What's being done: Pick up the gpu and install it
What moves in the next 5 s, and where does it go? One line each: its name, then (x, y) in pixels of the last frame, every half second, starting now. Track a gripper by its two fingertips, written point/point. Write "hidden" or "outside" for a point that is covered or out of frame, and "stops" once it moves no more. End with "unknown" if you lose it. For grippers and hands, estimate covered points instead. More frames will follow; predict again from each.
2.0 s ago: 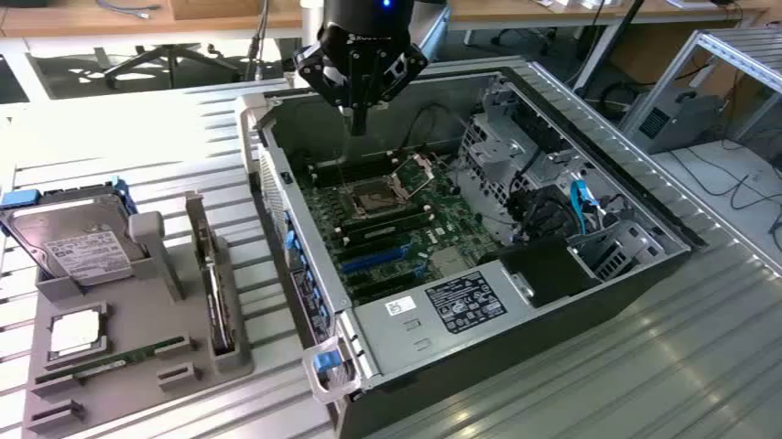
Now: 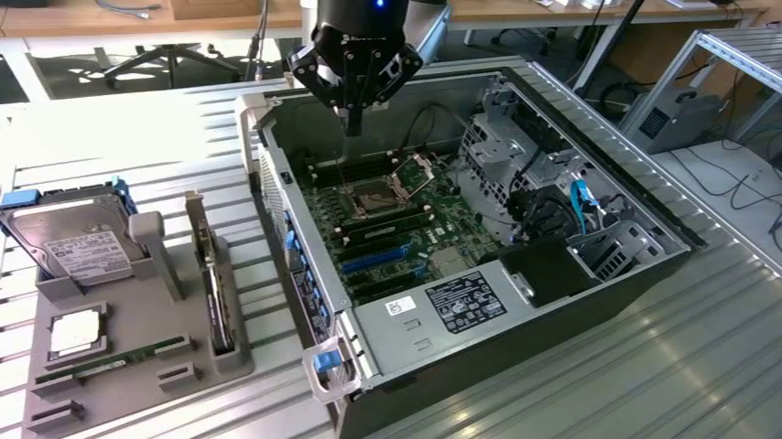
gripper: (352, 129)/(351, 129) (351, 129)/(350, 129) (349, 129)/(349, 129) (349, 129)/(348, 129) (347, 129)/(347, 130) (346, 130)/(345, 130) (344, 130)/(343, 130) (341, 130)/(341, 130) (339, 131)/(338, 131) stops

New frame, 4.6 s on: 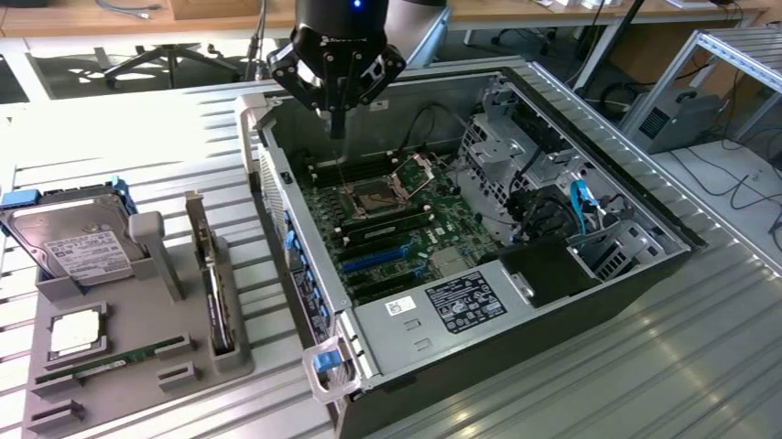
gripper: (336, 131)/(336, 131) (334, 132)/(333, 132) (331, 132)/(331, 132) (329, 132)/(328, 133) (326, 133)/(326, 133) (324, 133)/(324, 133) (322, 133)/(322, 134) (320, 134)/(320, 134) (318, 134)/(317, 134) stops

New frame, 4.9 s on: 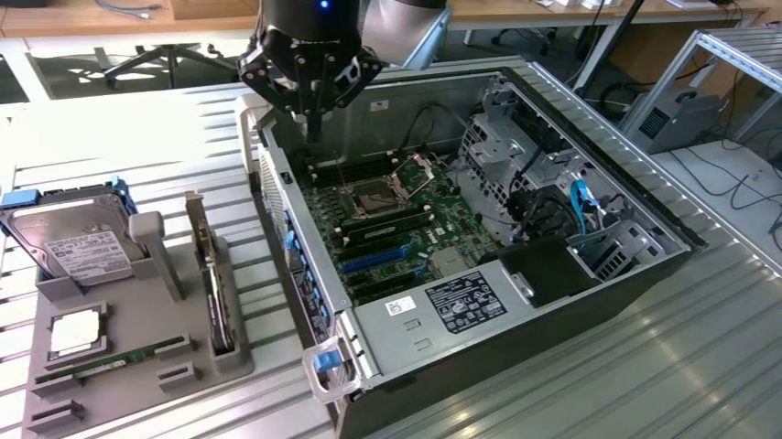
gripper: (314, 135)/(313, 135) (311, 135)/(311, 135) (309, 136)/(308, 136) (305, 136)/(304, 136) (302, 137)/(301, 137) (299, 137)/(298, 137) (296, 138)/(295, 138) (293, 138)/(293, 138) (289, 139)/(289, 139) stops

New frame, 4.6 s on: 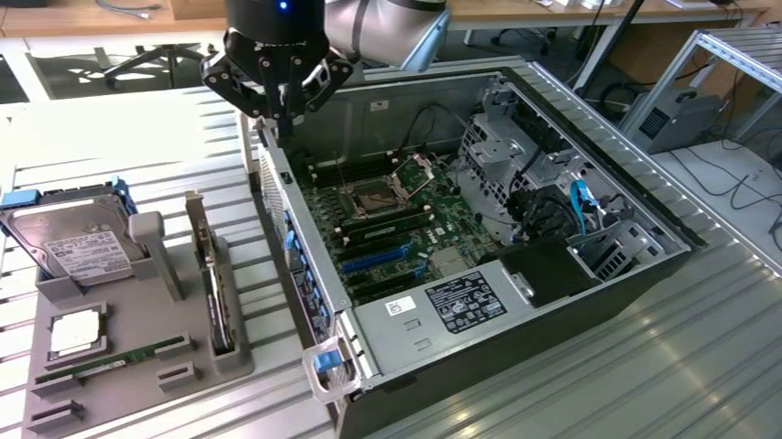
gripper: (286, 139)/(286, 139) (284, 140)/(283, 140) (282, 140)/(281, 140) (279, 140)/(279, 141) (277, 141)/(277, 141) (275, 141)/(274, 141) (273, 142)/(272, 142) (270, 142)/(269, 142) (268, 142)/(267, 142) stops

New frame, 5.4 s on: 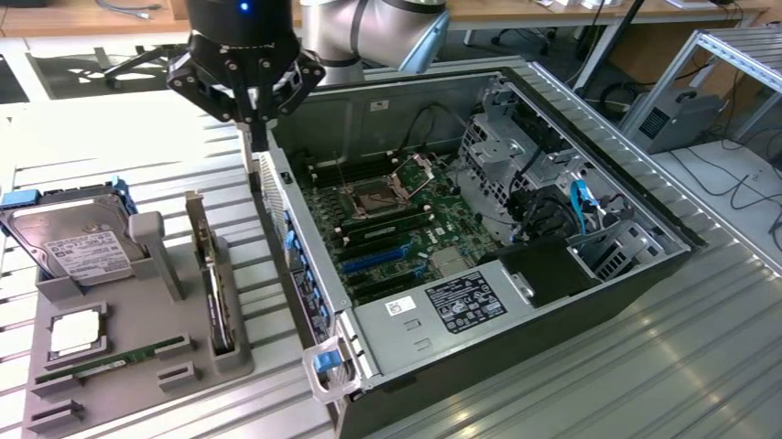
gripper: (261, 143)/(260, 144) (259, 144)/(258, 144) (256, 144)/(256, 144) (254, 145)/(253, 145) (252, 145)/(251, 145) (250, 145)/(250, 145) (249, 146)/(248, 146) (247, 146)/(246, 146) (245, 146)/(244, 146) stops

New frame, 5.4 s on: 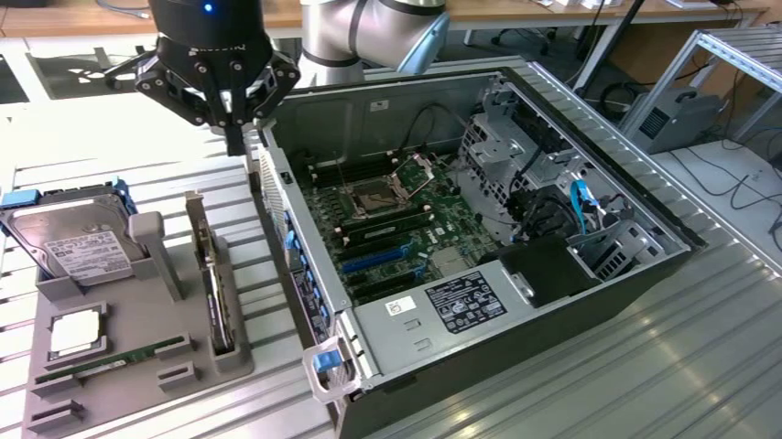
gripper: (238, 147)/(237, 147) (236, 148)/(235, 148) (232, 148)/(231, 148) (228, 149)/(228, 149) (225, 150)/(224, 150) (222, 150)/(221, 150) (219, 150)/(219, 150) (217, 151)/(216, 151) (214, 151)/(214, 151) stops

